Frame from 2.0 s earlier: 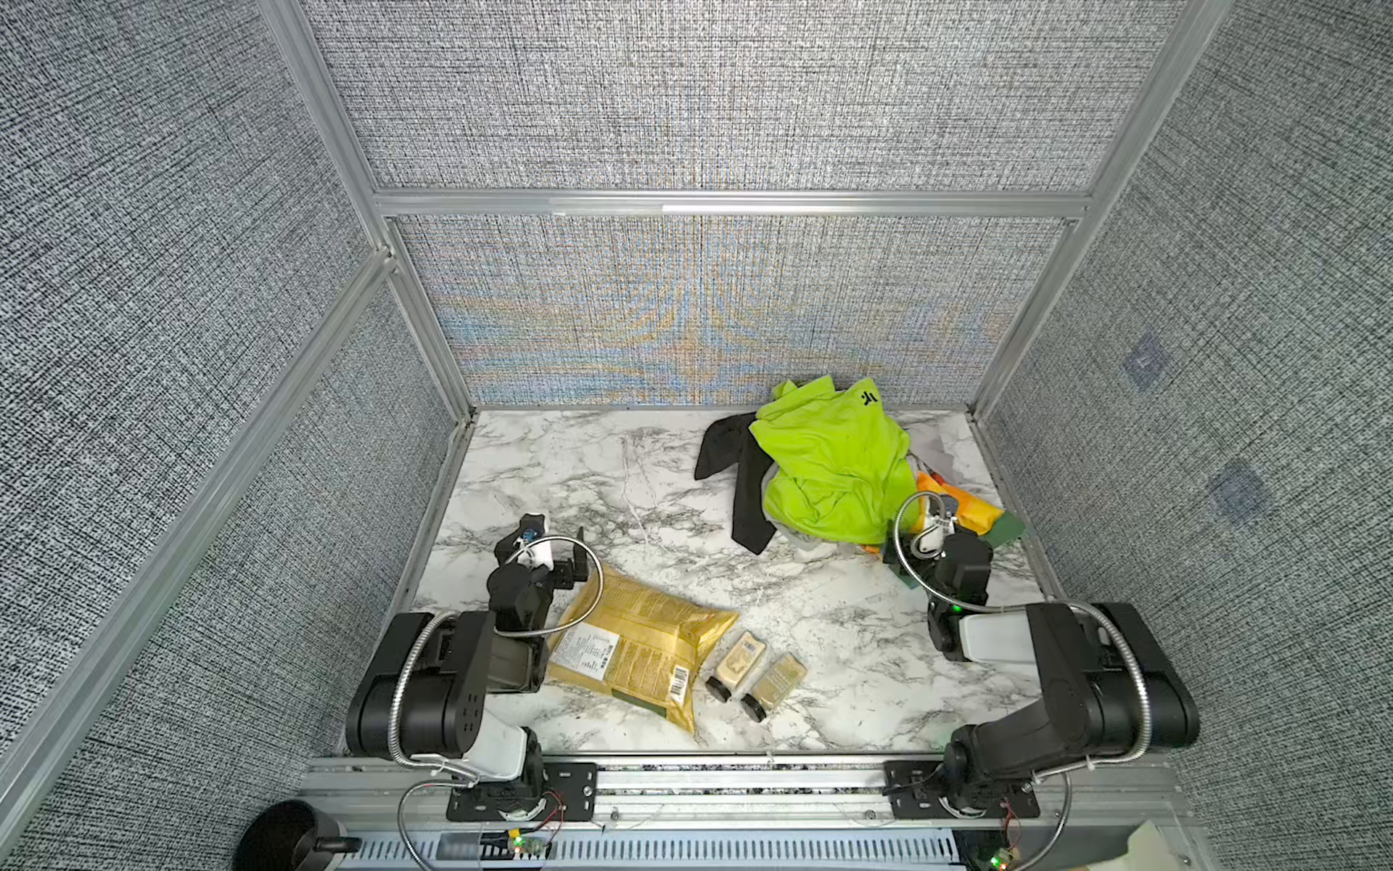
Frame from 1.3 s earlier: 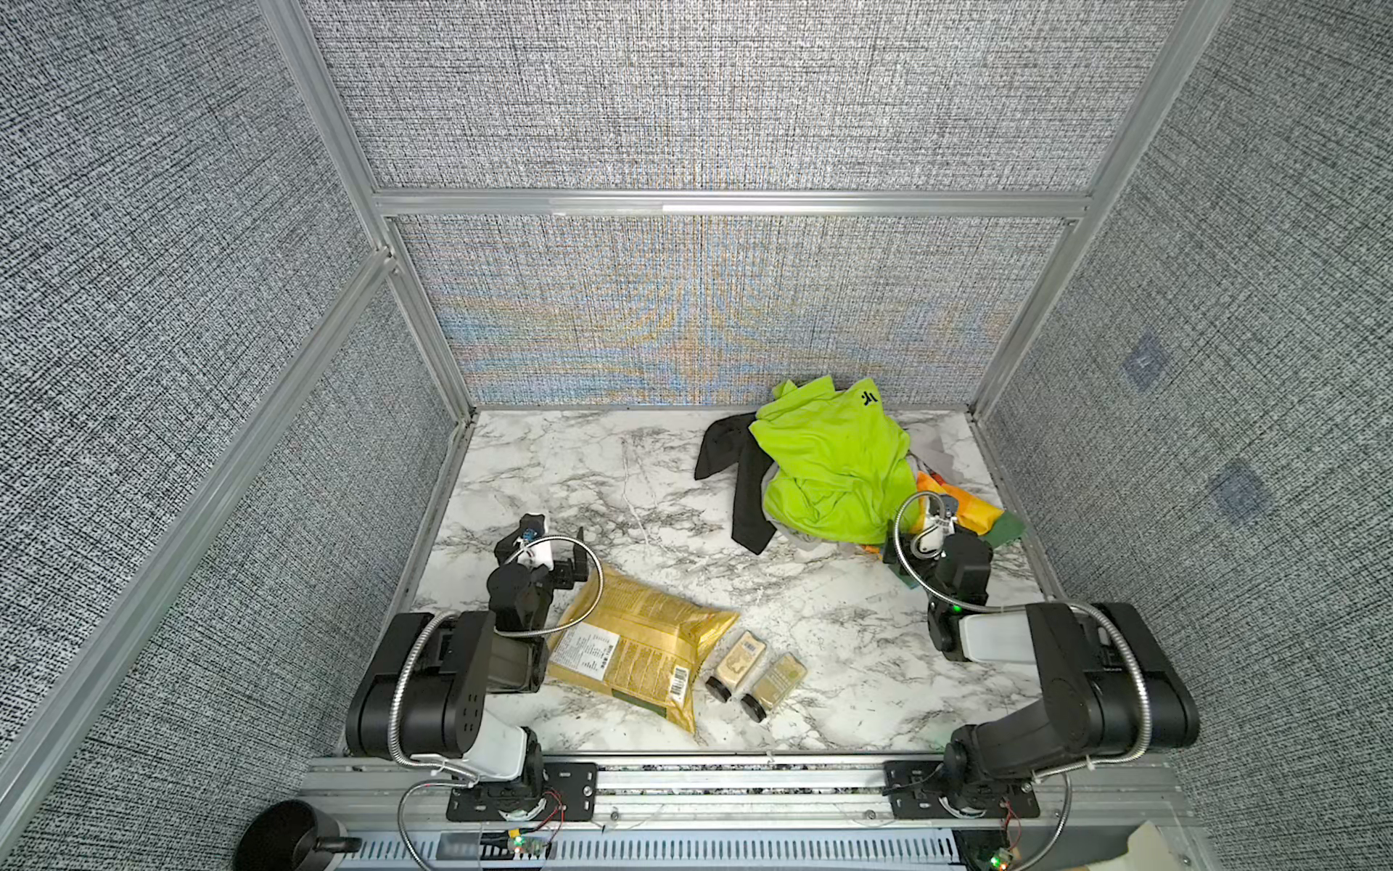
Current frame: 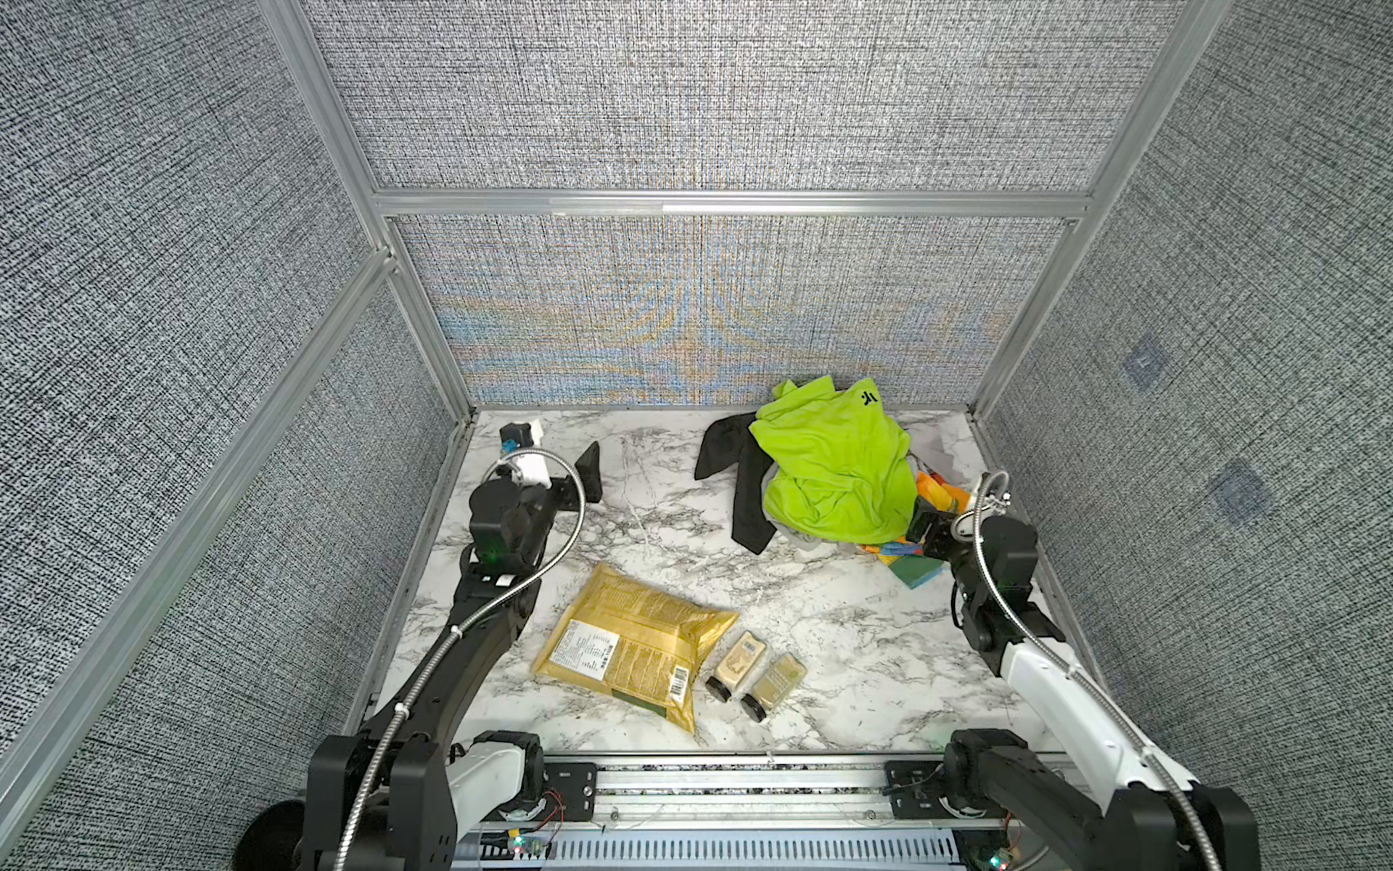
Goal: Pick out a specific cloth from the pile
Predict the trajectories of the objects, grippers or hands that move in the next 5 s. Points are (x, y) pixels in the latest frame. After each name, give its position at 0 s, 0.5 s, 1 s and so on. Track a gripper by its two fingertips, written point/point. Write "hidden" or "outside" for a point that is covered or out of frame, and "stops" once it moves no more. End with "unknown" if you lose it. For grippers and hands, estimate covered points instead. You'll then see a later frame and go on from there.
rainbow striped cloth: (934, 520) (934, 520) (934, 520) (934, 520) (934, 520) (934, 522) (942, 529) (956, 534) (969, 528) (978, 511) (978, 482)
robot's left gripper: (540, 442)/(595, 444) (641, 420)/(683, 441) (657, 446)/(694, 469) (668, 452)/(699, 480) (672, 453)/(702, 483) (672, 453)/(702, 484) (676, 457)/(705, 487) (680, 459)/(709, 490) (686, 462)/(715, 495) stops
robot's right gripper: (918, 498)/(976, 511) (941, 525)/(989, 552) (947, 535)/(974, 560) (937, 535)/(955, 555) (933, 526)/(950, 547) (941, 534)/(942, 535) (959, 519)/(962, 522) (977, 477)/(979, 479) (995, 426)/(998, 429) (1009, 375)/(1012, 378) (1036, 310)/(1040, 312)

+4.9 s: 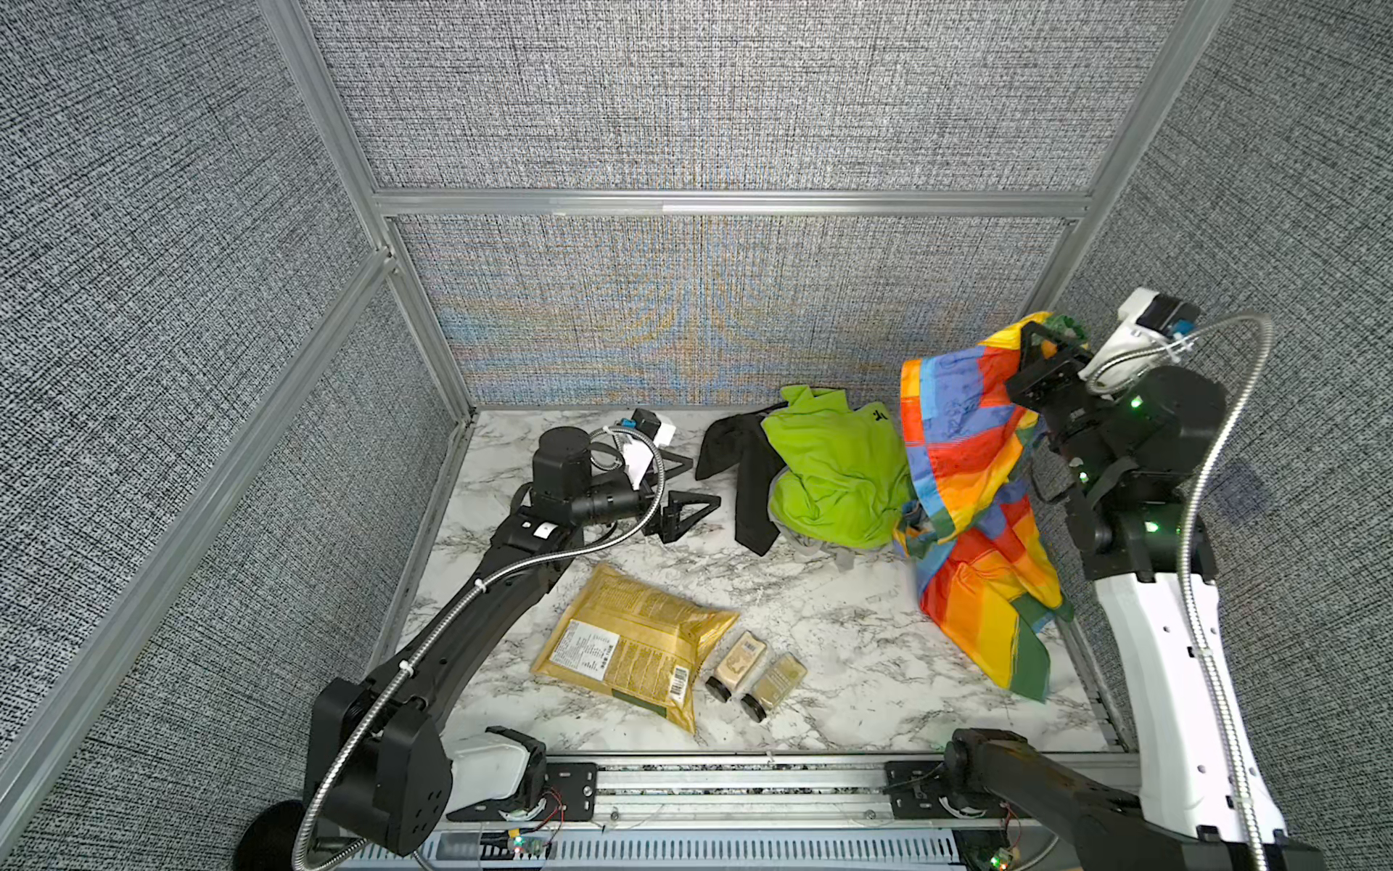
rainbow striped cloth: (979, 492) (972, 442) (902, 407) (815, 376) (764, 337) (724, 343) (706, 366) (704, 408) (705, 465) (705, 507) (691, 488)
robot's left gripper: (693, 463)/(718, 499) (682, 456)/(708, 492) (662, 445)/(689, 479) (645, 437)/(671, 473) (643, 435)/(669, 473) (645, 439)/(669, 477) (681, 454)/(696, 476) (685, 459)/(686, 460) (659, 447)/(660, 447) stops
robot's right gripper: (1030, 326)/(1033, 328) (1027, 260)/(1031, 261) (930, 230)/(934, 229) (837, 171)/(840, 170) (838, 107)/(840, 106) (767, 132)/(767, 131) (736, 158)/(736, 157) (742, 202)/(743, 202) (797, 346)/(800, 346) (806, 443)/(851, 439) (858, 513)/(909, 506)

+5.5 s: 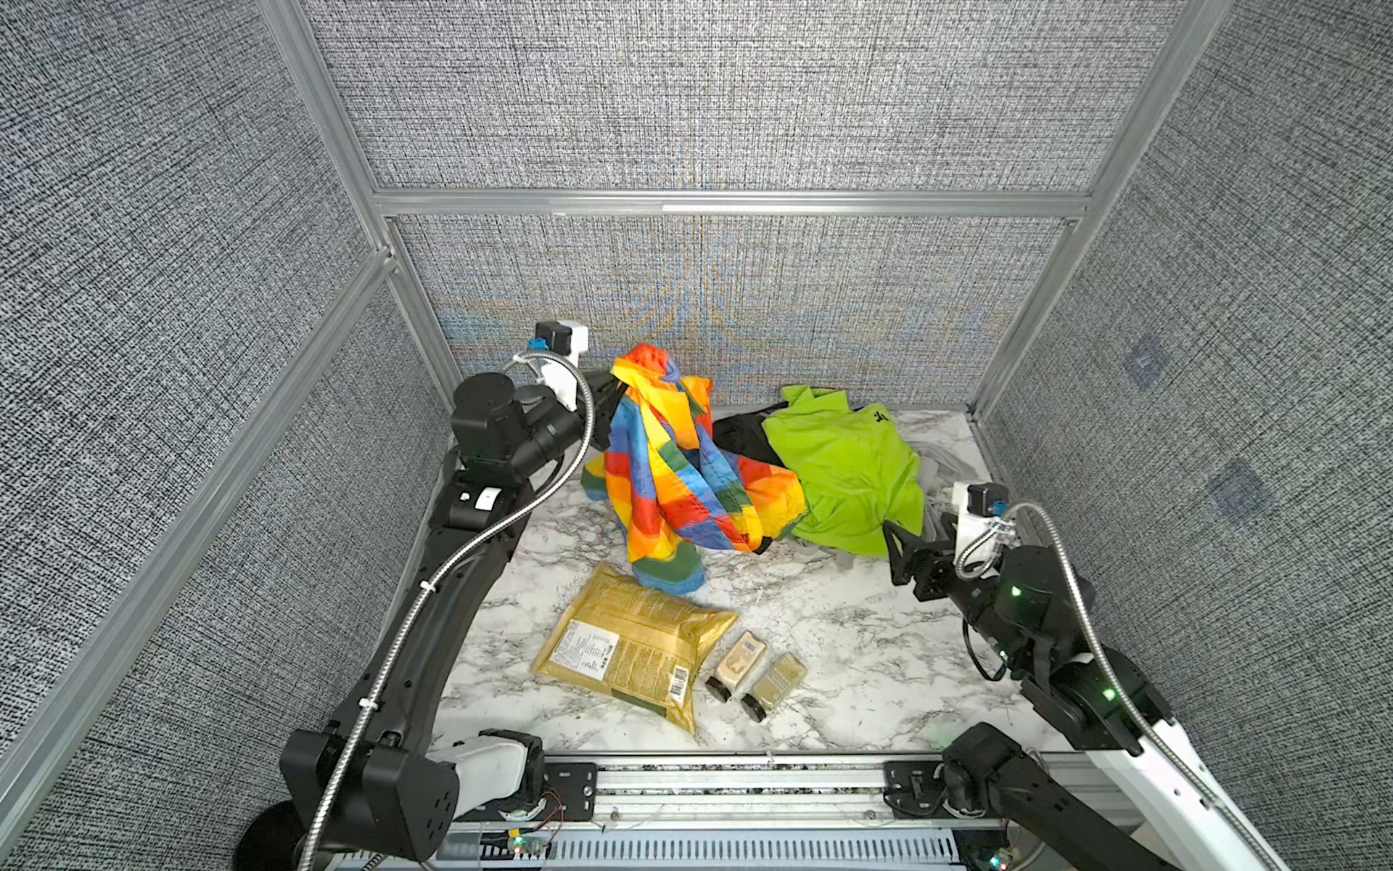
rainbow striped cloth: (677, 468) (615, 395) (569, 380) (582, 392) (572, 408) (570, 441) (584, 471) (593, 482) stops
robot's left gripper: (628, 372)/(629, 372) (574, 279)/(576, 279) (516, 232)/(518, 232) (546, 256)/(547, 257) (536, 293)/(537, 293) (537, 339)/(538, 339) (550, 411)/(550, 411) (569, 439)/(570, 439) (578, 472)/(584, 471) (570, 465)/(597, 459) (565, 480)/(612, 473)
robot's right gripper: (885, 524)/(940, 517) (894, 537)/(949, 527) (900, 547)/(957, 537) (900, 547)/(959, 539) (882, 552)/(938, 537) (865, 556)/(916, 538) stops

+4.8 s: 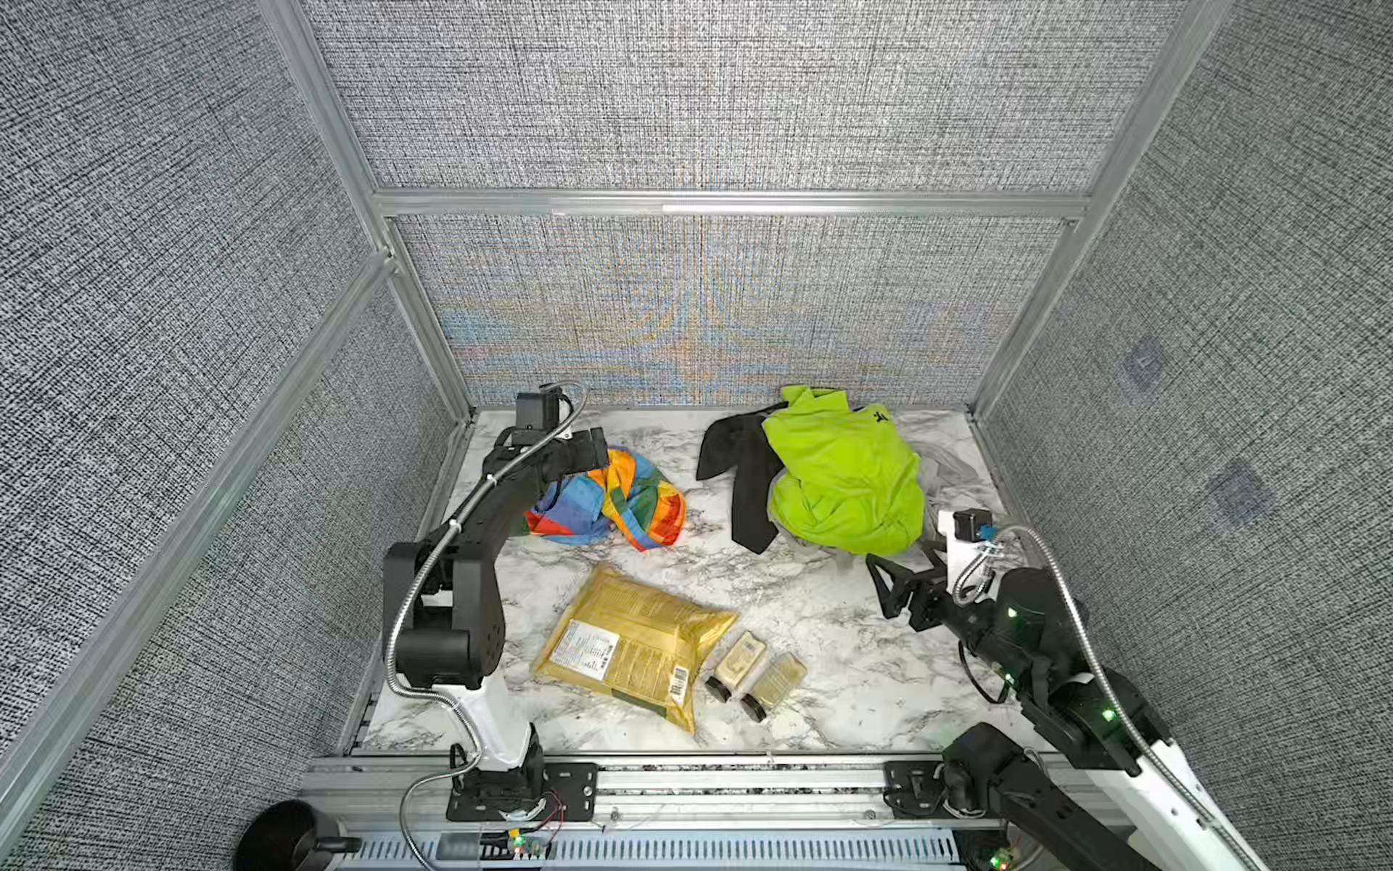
robot's left gripper: (556, 453)/(601, 443) (575, 498)/(621, 492) (588, 491)/(618, 484) (572, 474)/(615, 462) (544, 472)/(597, 461) (520, 536)/(574, 525) stops
robot's right gripper: (867, 557)/(921, 544) (866, 557)/(920, 544) (876, 558)/(932, 547) (864, 566)/(915, 549) (849, 569)/(895, 549) (847, 552)/(900, 542) (847, 547)/(905, 536) (870, 541)/(931, 537) (894, 543)/(955, 548) (920, 543)/(979, 556) (910, 529)/(967, 538)

